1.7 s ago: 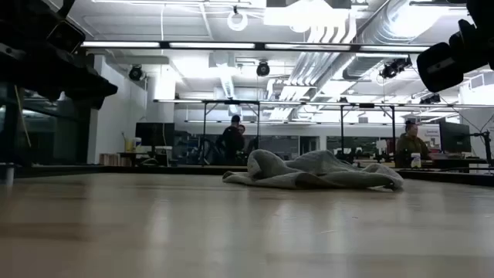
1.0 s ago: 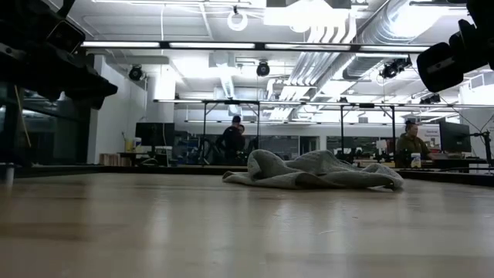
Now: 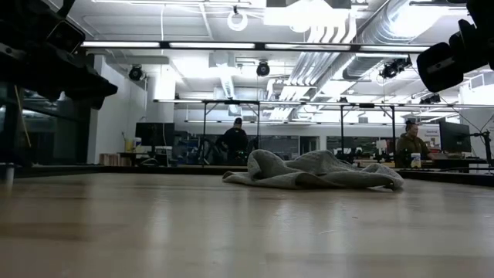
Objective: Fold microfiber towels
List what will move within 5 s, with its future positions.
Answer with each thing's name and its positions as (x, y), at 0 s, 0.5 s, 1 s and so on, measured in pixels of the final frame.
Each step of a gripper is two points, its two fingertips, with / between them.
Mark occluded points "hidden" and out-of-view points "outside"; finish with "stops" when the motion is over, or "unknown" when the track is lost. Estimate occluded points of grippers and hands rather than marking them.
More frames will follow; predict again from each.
robot's left gripper: (112, 78)/(99, 71) (112, 78)/(99, 71) (117, 73)/(106, 63) (127, 55)/(119, 43) (141, 53)/(133, 42) (183, 72)/(179, 68) (211, 93)/(208, 93) (242, 116)/(242, 120) (248, 131)/(254, 132) (246, 133)/(254, 133) (254, 151)/(262, 150)
robot's right gripper: (492, 10)/(464, 26) (492, 10)/(463, 26) (492, 9)/(464, 25) (409, 35)/(399, 46) (372, 55)/(368, 64) (339, 86)/(337, 90) (337, 122)/(337, 123) (336, 118)/(336, 120) (335, 115)/(334, 117) stops

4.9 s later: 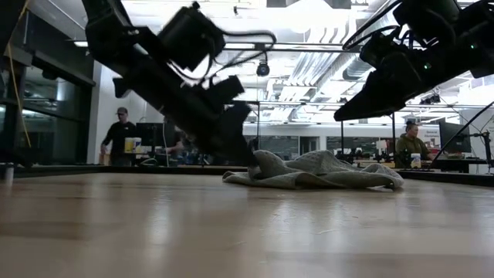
grey microfiber towel: (313, 172) (311, 171) (309, 170) (303, 165) (294, 156) (287, 149) (286, 146) (285, 145) (284, 145) (283, 144) (278, 143)
robot's left gripper: (252, 148)/(259, 147) (264, 143)/(268, 143) (248, 141)/(248, 141) (237, 106)/(237, 106) (239, 62)/(239, 62) (239, 55)/(239, 55) (243, 50)/(243, 50) (241, 51)/(241, 51) (237, 54)/(237, 54) (234, 48)/(234, 48) (233, 42)/(233, 42)
robot's right gripper: (335, 115)/(334, 117) (334, 114)/(333, 116) (335, 115)/(334, 118) (341, 126)/(341, 128) (342, 128)/(342, 130) (347, 126)/(345, 131) (341, 146)/(341, 147) (333, 153)/(334, 152) (337, 150)/(338, 148) (336, 154)/(337, 153) (332, 157)/(332, 157)

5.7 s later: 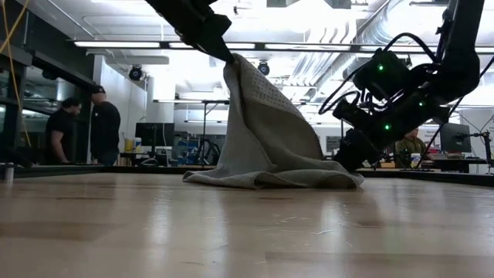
grey microfiber towel: (270, 141) (266, 142) (265, 137) (264, 126) (265, 117) (260, 111) (262, 110) (262, 115) (261, 117) (260, 110) (261, 125)
robot's left gripper: (233, 42)/(233, 42) (228, 46)/(228, 46) (222, 44)/(222, 44) (209, 28)/(209, 28) (203, 24)/(203, 24) (194, 29)/(194, 29) (200, 34)/(200, 34) (201, 49)/(201, 49) (202, 31)/(202, 31) (191, 27)/(191, 27) (211, 39)/(212, 39)
robot's right gripper: (320, 174)/(321, 173) (316, 160)/(316, 160) (317, 126)/(317, 126) (324, 96)/(324, 96) (321, 73)/(321, 73) (321, 54)/(321, 54) (322, 45)/(322, 45) (320, 63)/(320, 62) (326, 52)/(326, 52) (333, 45)/(333, 45) (318, 55)/(318, 55)

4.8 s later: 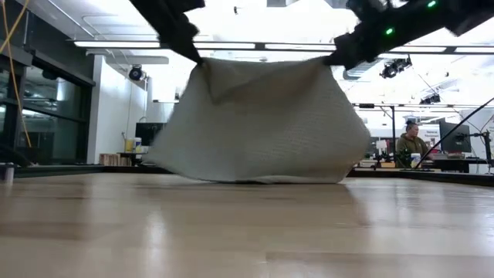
grey microfiber towel: (262, 125) (260, 124) (254, 128) (259, 136) (267, 152) (270, 188) (270, 195) stops
robot's left gripper: (204, 47)/(204, 47) (204, 40)/(204, 40) (179, 57)/(179, 57) (147, 72)/(147, 72) (117, 59)/(117, 59) (100, 82)/(86, 69) (137, 120)/(124, 114) (136, 148)/(123, 144) (142, 146)/(130, 141) stops
robot's right gripper: (323, 63)/(324, 63) (311, 52)/(311, 52) (323, 71)/(323, 71) (356, 101)/(356, 101) (384, 92)/(384, 92) (399, 89)/(396, 94) (363, 109)/(362, 116) (308, 142)/(309, 145) (298, 157)/(299, 157) (294, 152)/(294, 152) (302, 158)/(302, 158)

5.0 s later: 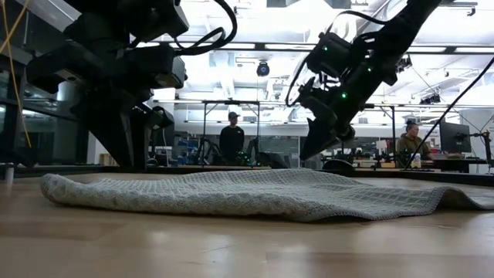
grey microfiber towel: (270, 195) (270, 195) (270, 195) (271, 196) (276, 196) (296, 192) (311, 190) stops
robot's left gripper: (144, 145)/(133, 140) (143, 145)/(131, 141) (143, 145)/(131, 141) (141, 146)/(130, 141) (138, 147)/(127, 142) (138, 147)/(127, 142) (138, 147)/(127, 142) (144, 145)/(133, 140) (132, 140)/(118, 133) (142, 133)/(126, 125) (147, 131)/(130, 126)
robot's right gripper: (302, 158)/(302, 158) (294, 178)/(294, 178) (301, 177)/(301, 177) (305, 178)/(305, 178) (316, 179)/(316, 179) (331, 179)/(331, 179) (333, 176)/(333, 176) (306, 142)/(306, 142) (302, 137)/(302, 137) (304, 124)/(304, 124) (287, 115)/(287, 115)

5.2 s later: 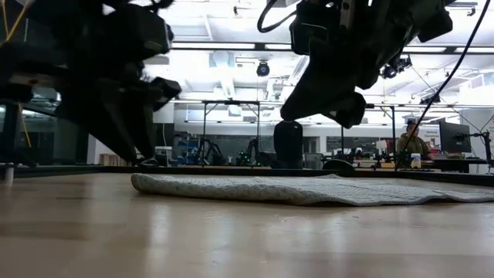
grey microfiber towel: (311, 190) (311, 190) (312, 190) (309, 185) (306, 177) (308, 174) (309, 177) (311, 180) (312, 182) stops
robot's left gripper: (156, 128)/(141, 129) (161, 159)/(147, 165) (167, 158)/(160, 163) (176, 138)/(176, 138) (203, 128)/(203, 128) (221, 128)/(221, 129) (230, 134)/(230, 135) (242, 128)/(240, 130) (232, 133)/(225, 136) (229, 141)/(222, 147) (222, 153)/(215, 160)
robot's right gripper: (286, 115)/(286, 115) (284, 111)/(284, 111) (284, 111)/(284, 111) (286, 112)/(286, 112) (296, 107)/(296, 107) (294, 106)/(294, 106) stops

